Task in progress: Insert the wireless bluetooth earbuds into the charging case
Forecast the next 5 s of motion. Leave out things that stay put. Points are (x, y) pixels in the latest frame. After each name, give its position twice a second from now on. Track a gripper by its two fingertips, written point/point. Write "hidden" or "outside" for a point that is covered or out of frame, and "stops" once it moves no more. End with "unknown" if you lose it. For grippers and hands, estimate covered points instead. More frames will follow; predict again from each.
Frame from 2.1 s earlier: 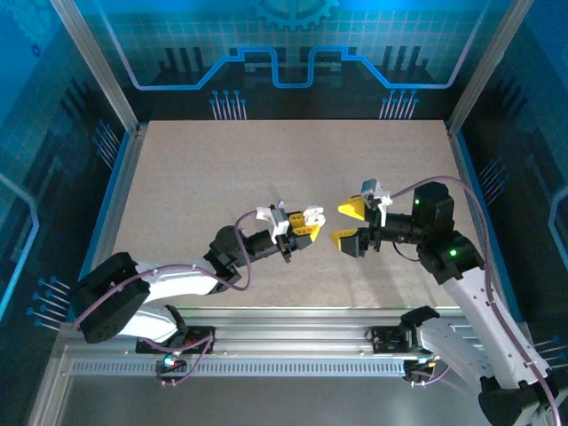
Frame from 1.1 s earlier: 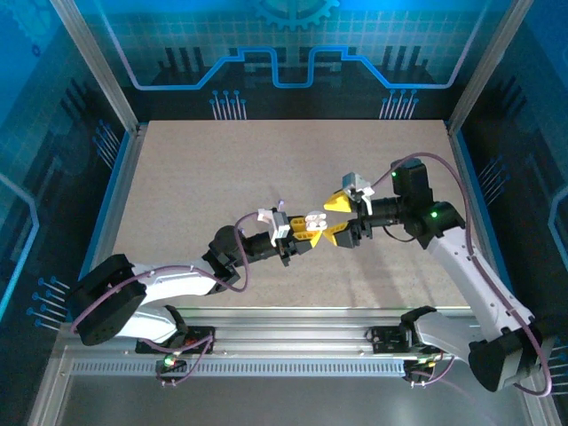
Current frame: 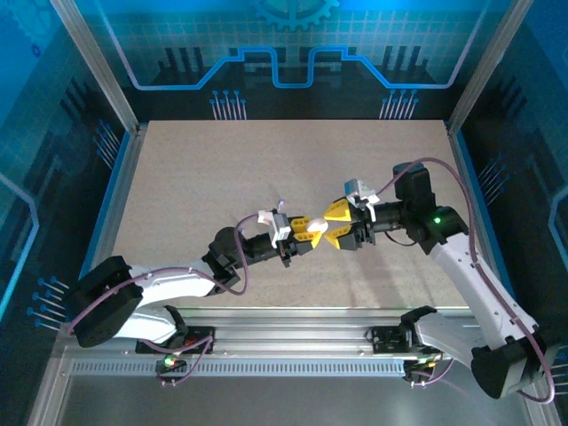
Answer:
white earbud charging case: (317, 226) (317, 226) (317, 227) (316, 227) (317, 227) (321, 226) (325, 226) (333, 223) (347, 219) (357, 212) (361, 213)
robot's left gripper: (318, 225)/(320, 231) (318, 225)/(320, 231) (318, 226)/(320, 232) (318, 226)/(320, 233) (319, 227)/(321, 234) (318, 223)/(322, 237) (311, 217)/(320, 239) (298, 212)/(312, 231) (284, 216)/(301, 232) (281, 214)/(299, 229) (283, 210)/(301, 225)
robot's right gripper: (326, 236)/(325, 218) (325, 233)/(324, 215) (322, 230)/(320, 218) (321, 231)/(318, 220) (320, 229)/(319, 223) (321, 228)/(320, 223) (327, 225)/(327, 220) (336, 221)/(336, 218) (348, 216)/(350, 214) (358, 210)/(361, 209) (362, 211)/(364, 211)

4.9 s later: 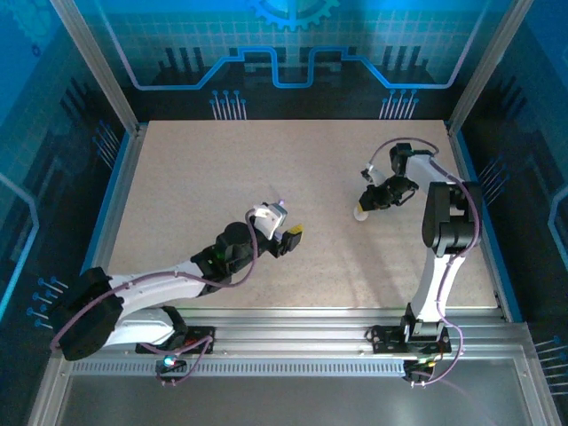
robot's left gripper: (282, 210)/(300, 225) (284, 210)/(302, 224) (286, 207)/(304, 222) (284, 208)/(302, 221) (269, 203)/(289, 213) (238, 207)/(259, 210) (211, 216)/(231, 211) (195, 228)/(213, 218) (196, 231)/(214, 221) stops
robot's right gripper: (361, 210)/(363, 210) (363, 212)/(366, 212) (364, 209)/(375, 209) (366, 194)/(380, 194) (350, 192)/(365, 190) (317, 213)/(334, 206) (284, 223)/(302, 213) (270, 229)/(292, 225) (267, 239)/(289, 238) (268, 240)/(288, 240) (267, 241)/(285, 241)

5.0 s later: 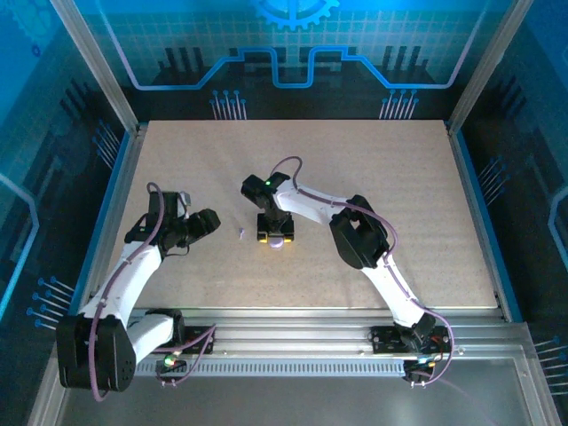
purple earbud charging case: (276, 240) (278, 239) (288, 238) (288, 221) (284, 215) (279, 218) (276, 223) hidden hidden (278, 225) (281, 229)
robot's left gripper: (198, 231)/(216, 221) (199, 231)/(216, 221) (210, 229)/(226, 224) (237, 233)/(250, 237) (260, 234)/(269, 245) (266, 227)/(277, 239) (270, 219)/(281, 231) (273, 221)/(279, 227) (272, 223)/(276, 228) (278, 226)/(281, 232) (280, 231)/(283, 236)
robot's right gripper: (268, 241)/(284, 241) (270, 241)/(283, 241) (281, 237)/(294, 238) (288, 216)/(301, 220) (279, 208)/(290, 213) (274, 212)/(284, 216) (272, 220)/(282, 225) (269, 218)/(278, 223) (268, 221)/(281, 226) (299, 207)/(313, 205) (296, 228)/(306, 206)

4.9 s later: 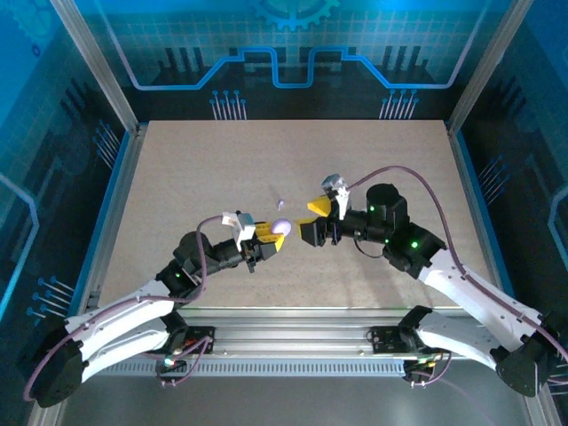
purple earbud charging case: (280, 228) (282, 233) (283, 231) (282, 230) (282, 231) (285, 236) (282, 246) (278, 247) stops
robot's left gripper: (280, 230)/(283, 235) (281, 234)/(284, 240) (282, 233)/(284, 239) (282, 232)/(284, 239) (282, 233)/(284, 239) (273, 231)/(281, 253) (273, 237)/(281, 259) (275, 239)/(280, 256) (275, 237)/(281, 256) (278, 245)/(280, 252) (278, 245)/(280, 252)
robot's right gripper: (296, 223)/(309, 207) (296, 239)/(296, 212) (293, 241)/(289, 220) (288, 236)/(283, 222) (284, 231)/(283, 226) (290, 235)/(289, 230) (285, 248)/(284, 243) (281, 250)/(280, 244) (279, 249)/(278, 244) (278, 249)/(276, 240) (280, 249)/(278, 229)

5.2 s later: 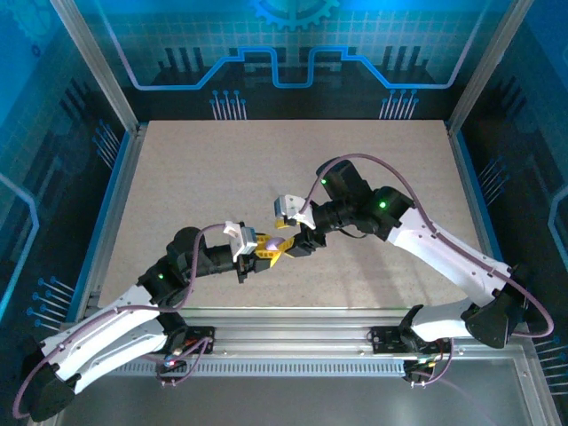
purple earbud charging case: (275, 245) (275, 241) (267, 234) (238, 220) (214, 217) (208, 219) (207, 219) (207, 219) (207, 219) (217, 220) (226, 221)
purple earbud: hidden hidden hidden hidden (241, 233) (241, 233) (242, 234) (242, 234) (243, 234) (269, 242) (292, 251)
robot's left gripper: (278, 245)/(280, 252) (277, 243)/(279, 250) (271, 237)/(274, 244) (238, 217)/(242, 222) (213, 220)/(219, 224) (211, 222)/(217, 225) (211, 222)/(216, 225) (210, 222)/(216, 225) (210, 222)/(216, 225) (223, 224)/(228, 227) (228, 225)/(233, 228)
robot's right gripper: (280, 248)/(278, 228) (284, 239)/(284, 220) (291, 225)/(295, 207) (283, 219)/(292, 208) (257, 221)/(270, 217) (244, 228)/(255, 228) (237, 233)/(246, 232) (239, 232)/(246, 232) (241, 232)/(247, 231) (272, 241)/(277, 241) (295, 249)/(300, 248)

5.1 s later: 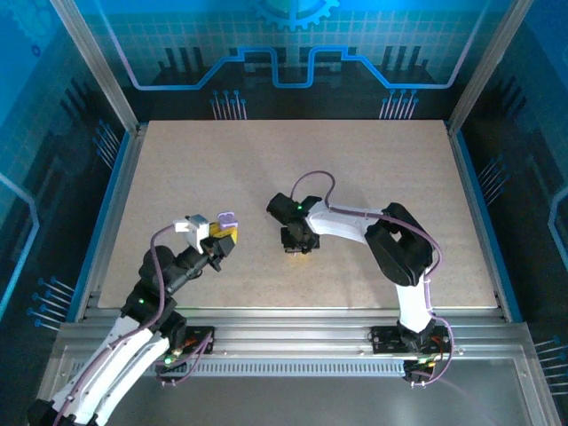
purple earbud charging case: (227, 221) (234, 224) (242, 228) (249, 234) (262, 236) (277, 230) (286, 223) (287, 222) (286, 221) stops
purple earbud: (294, 252) (295, 248) hidden hidden hidden hidden hidden hidden hidden (286, 222) (285, 221)
robot's left gripper: (230, 225)/(235, 228) (237, 228)/(241, 231) (247, 235)/(252, 238) (247, 233)/(252, 237) (261, 241)/(266, 245) (281, 231)/(285, 236) (288, 227)/(291, 233) stops
robot's right gripper: (296, 249)/(300, 248) (296, 244)/(300, 244) (297, 241)/(301, 241) (296, 239)/(300, 239) (297, 226)/(301, 226) (295, 215)/(299, 215) (295, 215)/(299, 215) (291, 216)/(295, 215) (289, 215)/(293, 214) (287, 216)/(291, 213) (284, 218)/(287, 214)

